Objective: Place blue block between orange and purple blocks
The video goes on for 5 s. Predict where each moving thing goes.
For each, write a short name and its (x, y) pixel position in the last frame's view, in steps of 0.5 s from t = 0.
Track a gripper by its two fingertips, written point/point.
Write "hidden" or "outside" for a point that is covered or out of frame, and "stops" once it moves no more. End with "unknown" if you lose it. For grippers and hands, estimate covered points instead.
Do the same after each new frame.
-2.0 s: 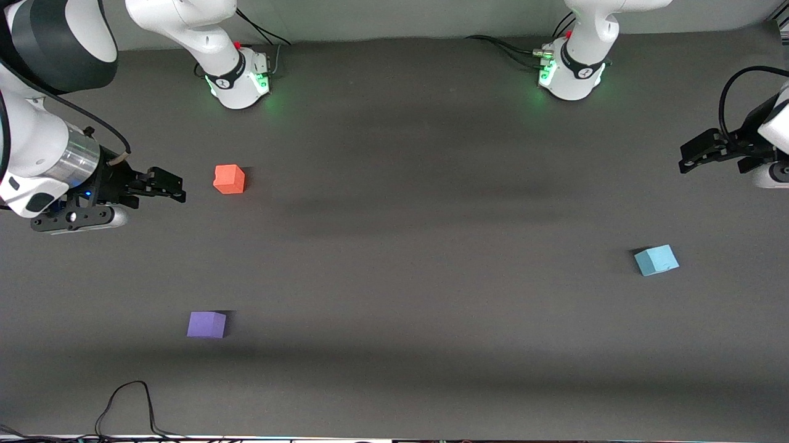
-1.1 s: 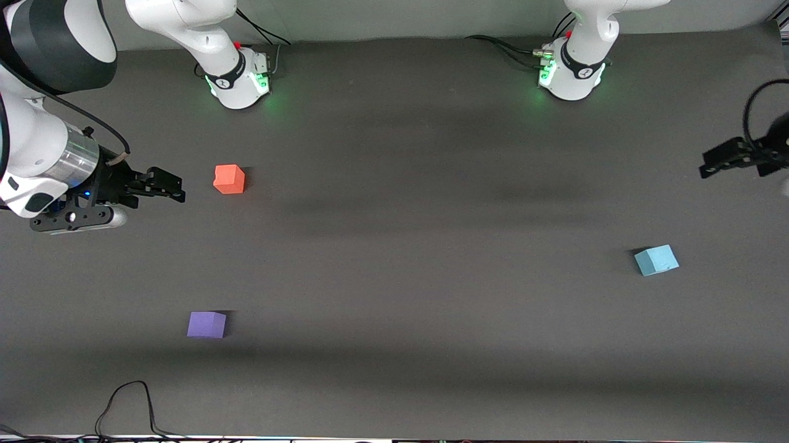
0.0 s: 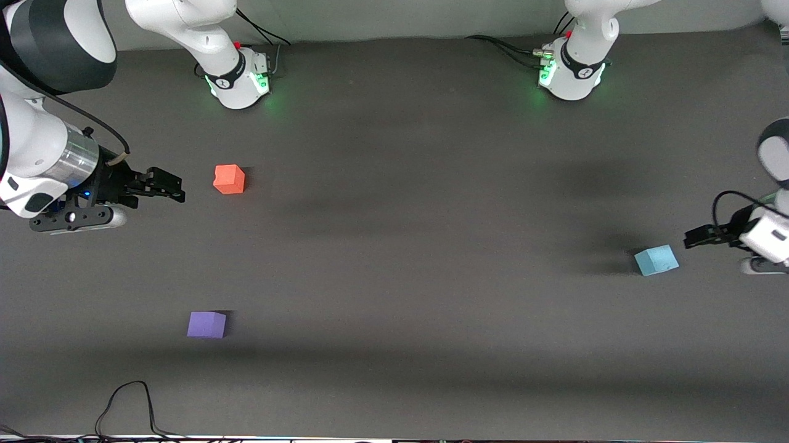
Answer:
light blue block: (656, 260) (656, 260) (656, 260) (655, 260) (606, 249) (539, 233) (449, 225) (377, 220) (371, 217) stops
robot's left gripper: (688, 244)/(729, 243) (659, 261)/(695, 258) (643, 264)/(677, 261) (645, 261)/(665, 259) (674, 258)/(697, 257) (566, 232)/(592, 232) (409, 230)/(432, 228) (361, 213)/(379, 213) (357, 217)/(385, 217) (376, 229)/(415, 225) (543, 224)/(590, 219)
robot's right gripper: (139, 204)/(182, 198) (139, 204)/(182, 198) (137, 203)/(181, 197) (121, 189)/(168, 185) (117, 181)/(166, 176) (111, 181)/(161, 176) (111, 181)/(161, 175) (115, 180)/(164, 175) (91, 174)/(137, 169) (115, 174)/(158, 167) (224, 167)/(267, 164)

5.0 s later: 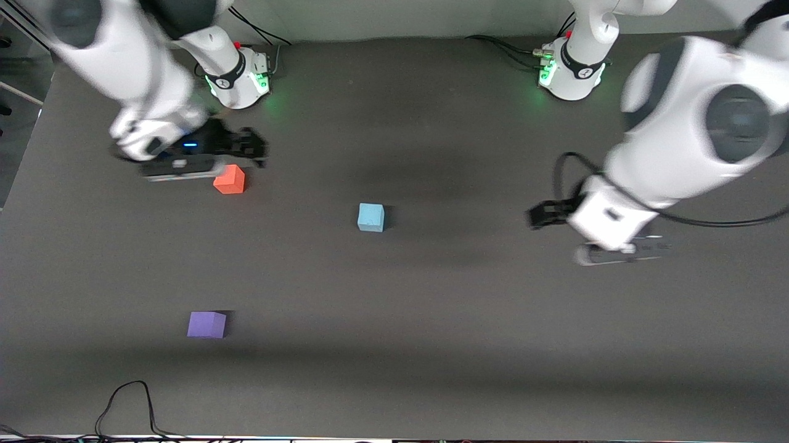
light blue block: (371, 217) (371, 217) (371, 217) (371, 217) (371, 217) (371, 217) (371, 217) (371, 217) (371, 217) (366, 217) (328, 210)
robot's left gripper: (538, 224)/(584, 219) (660, 217)/(709, 215) (692, 199)/(746, 197) (693, 187)/(748, 186) (689, 183)/(745, 182) (691, 176)/(746, 176) (679, 176)/(734, 178) (671, 179)/(725, 182) (674, 180)/(728, 182) (681, 179)/(737, 181) (682, 179)/(737, 181)
robot's right gripper: (219, 168)/(262, 164) (344, 174)/(387, 173) (350, 186)/(389, 185) (346, 199)/(380, 196) (345, 218)/(377, 216) (353, 220)/(384, 220) (359, 219)/(390, 219) (362, 216)/(393, 216) (367, 218)/(390, 218) (367, 223)/(387, 222) (327, 216)/(352, 214)

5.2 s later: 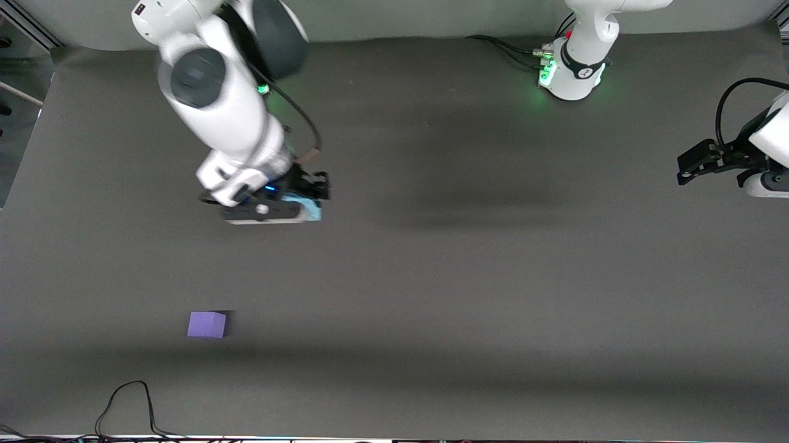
light blue block: (300, 203) (198, 205) (154, 211) (183, 225) (208, 238) (222, 246) (222, 252) stops
robot's right gripper: (287, 203)/(315, 202) (181, 206)/(210, 202) (144, 213)/(169, 210) (180, 229)/(202, 226) (206, 240)/(226, 238) (217, 249)/(236, 245) (215, 255)/(234, 251) (208, 258)/(233, 252) (205, 259)/(234, 253) (187, 252)/(220, 246) (160, 229)/(198, 220)

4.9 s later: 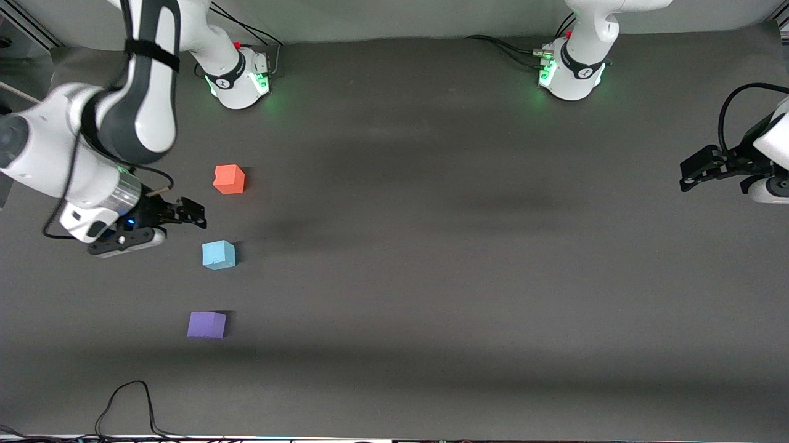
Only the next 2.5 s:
robot's right gripper: (167, 234)/(204, 224) (132, 215)/(176, 203) (107, 206)/(152, 194) (103, 207)/(148, 195) (93, 215)/(137, 200) (77, 202)/(122, 185)

